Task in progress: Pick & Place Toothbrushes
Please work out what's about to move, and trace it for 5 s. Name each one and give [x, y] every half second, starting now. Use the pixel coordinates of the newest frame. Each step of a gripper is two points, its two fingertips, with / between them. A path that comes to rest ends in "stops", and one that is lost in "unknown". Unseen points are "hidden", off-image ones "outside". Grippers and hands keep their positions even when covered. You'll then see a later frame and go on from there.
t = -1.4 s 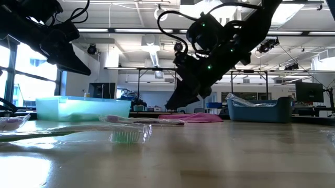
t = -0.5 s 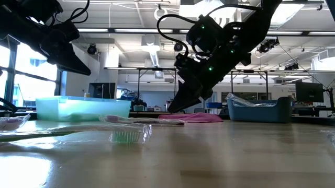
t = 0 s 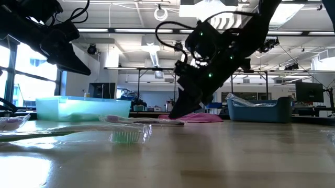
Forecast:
wrapped purple toothbrush: [144, 121] [146, 121] [148, 121] [156, 116] [177, 94] [193, 73] [198, 73] [199, 73] [201, 74] stops
robot's left gripper: [90, 73]/[89, 71] [90, 73]/[89, 71] [90, 73]/[89, 71] [90, 73]/[89, 71] [89, 74]/[89, 71] [90, 72]/[91, 69] [109, 58]/[108, 54] [133, 62]/[130, 59] [158, 65]/[154, 62] [168, 74]/[165, 72] [167, 79]/[164, 75]
robot's right gripper: [170, 116]/[174, 116] [168, 123]/[171, 123] [170, 123]/[171, 123] [174, 122]/[174, 122] [204, 93]/[204, 94] [218, 66]/[218, 67] [225, 69]/[225, 69] [226, 68]/[226, 69] [228, 69]/[228, 69] [230, 70]/[230, 70] [231, 70]/[231, 70]

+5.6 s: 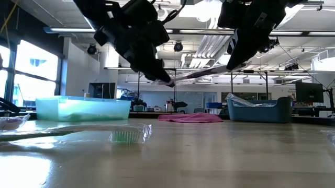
wrapped purple toothbrush: [201, 74] [200, 73] [200, 73] [201, 71] [204, 50] [205, 16] [200, 8] [197, 4] [197, 4] [197, 4] [200, 6]
robot's left gripper: [170, 86]/[166, 81] [173, 87]/[170, 84] [172, 86]/[171, 85] [171, 86]/[171, 86] [177, 80]/[177, 79] [190, 27]/[190, 26] [190, 22]/[190, 21] [190, 22]/[190, 21] [190, 22]/[190, 21] [191, 24]/[190, 20] [191, 30]/[189, 19]
robot's right gripper: [228, 69]/[228, 70] [228, 69]/[228, 69] [228, 69]/[228, 69] [228, 66]/[227, 70] [238, 15]/[235, 23] outside outside outside outside stops

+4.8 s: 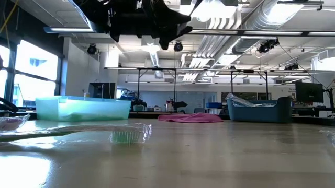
wrapped purple toothbrush: [197, 4] [204, 9] [210, 15] [217, 20] hidden hidden hidden hidden hidden hidden hidden
robot's left gripper: [191, 29]/[189, 20] [191, 30]/[189, 18] [191, 32]/[189, 20] [176, 38]/[172, 28] [148, 47]/[144, 38] [146, 51]/[143, 42] [145, 55]/[142, 44] stops
robot's right gripper: outside outside outside outside [242, 0]/[243, 1] [299, 0]/[299, 1] outside outside outside outside outside

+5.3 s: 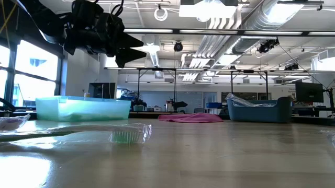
robot's left gripper: [145, 55]/[142, 45] [144, 60]/[141, 50] [140, 69]/[137, 59] [140, 69]/[137, 60] [141, 65]/[137, 56] [140, 55]/[129, 44] [137, 51]/[124, 39] [137, 52]/[124, 38] [137, 52]/[125, 37] [137, 52]/[125, 38] [140, 54]/[130, 40]
robot's right gripper: outside outside [292, 9]/[293, 16] [243, 14]/[242, 20] [214, 18]/[213, 23] [199, 42]/[198, 46] [191, 42]/[191, 47] [191, 42]/[191, 47] [191, 42]/[191, 47] [192, 43]/[191, 48] [190, 46]/[191, 51]

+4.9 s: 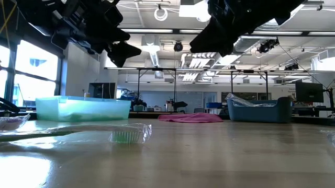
robot's left gripper: [138, 52]/[127, 38] [140, 55]/[132, 43] [140, 56]/[132, 43] [139, 57]/[132, 41] [141, 40]/[133, 17] [123, 38]/[116, 21] [118, 45]/[107, 26] [112, 79]/[101, 67] [109, 80]/[97, 65] [108, 104]/[95, 94] [104, 135]/[88, 131]
robot's right gripper: [191, 46]/[191, 51] [205, 20]/[204, 25] [230, 5]/[229, 12] [239, 15]/[237, 22] [235, 30]/[233, 36] [232, 30]/[231, 36] [234, 26]/[232, 33] [235, 31]/[232, 38] stops

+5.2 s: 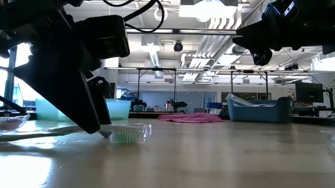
wrapped green toothbrush: [72, 133] [72, 132] [72, 132] [72, 131] [72, 129] [75, 126] [99, 88] [111, 47] [106, 46] [102, 63] [92, 76]
robot's left gripper: [104, 139]/[89, 136] [102, 141]/[88, 137] [101, 142]/[87, 139] [98, 142]/[91, 141] [97, 142]/[93, 141] [105, 137]/[104, 136] [136, 99]/[136, 98] [151, 43]/[151, 42] [135, 42]/[136, 42] [127, 68]/[127, 68] [110, 80]/[110, 81]

